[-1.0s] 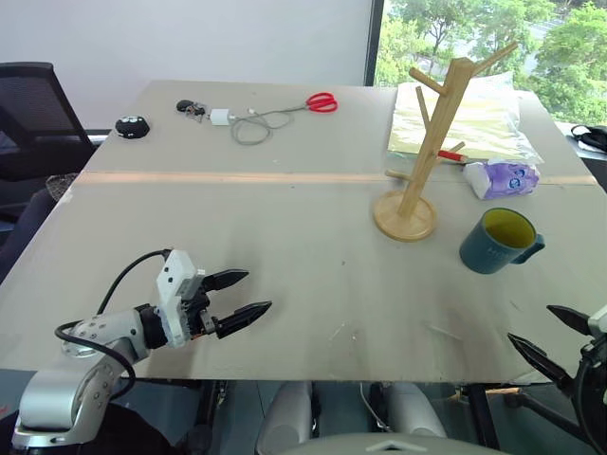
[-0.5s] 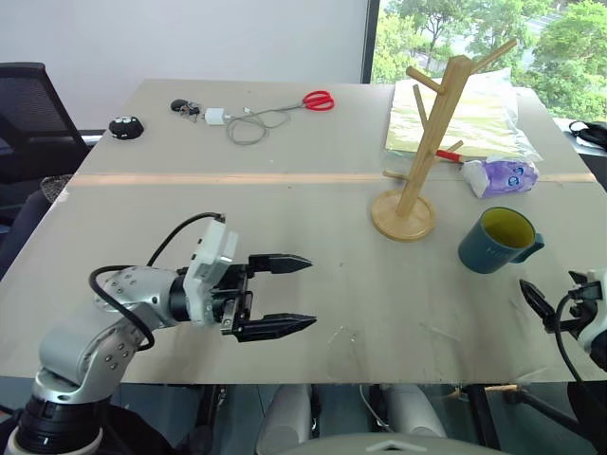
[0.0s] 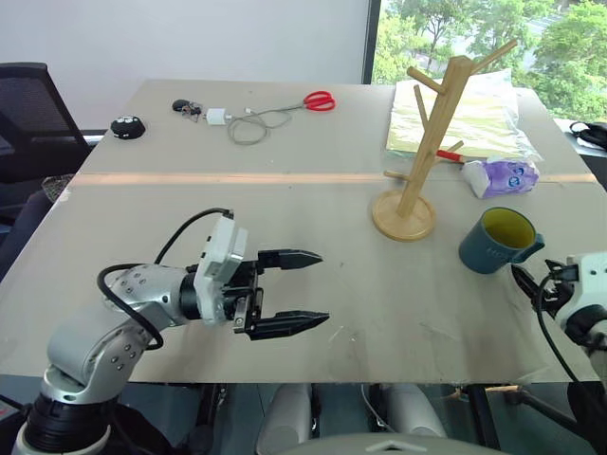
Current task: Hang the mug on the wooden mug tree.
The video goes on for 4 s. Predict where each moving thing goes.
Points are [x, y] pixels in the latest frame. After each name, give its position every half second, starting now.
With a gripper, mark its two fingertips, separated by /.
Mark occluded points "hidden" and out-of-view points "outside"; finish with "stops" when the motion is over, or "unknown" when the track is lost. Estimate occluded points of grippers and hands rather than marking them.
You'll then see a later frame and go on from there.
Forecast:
teal mug with yellow interior: [499, 241] [488, 233] [481, 230] [479, 229] [477, 228] [481, 207] [448, 191] [416, 184] [432, 190]
left gripper: [322, 259]/[330, 316] [325, 265]/[332, 327] [321, 265]/[329, 326] [312, 267]/[321, 328] [306, 263]/[318, 324] [286, 242]/[301, 299] [289, 239]/[305, 291] [288, 243]/[305, 293] [258, 241]/[281, 281]
right gripper: [510, 264]/[544, 260] [502, 249]/[535, 242] [498, 240]/[529, 231] [495, 235]/[515, 225] [492, 233]/[504, 225] [504, 205]/[512, 194] [469, 183]/[476, 172] [437, 173]/[444, 162] [462, 211]/[483, 184]

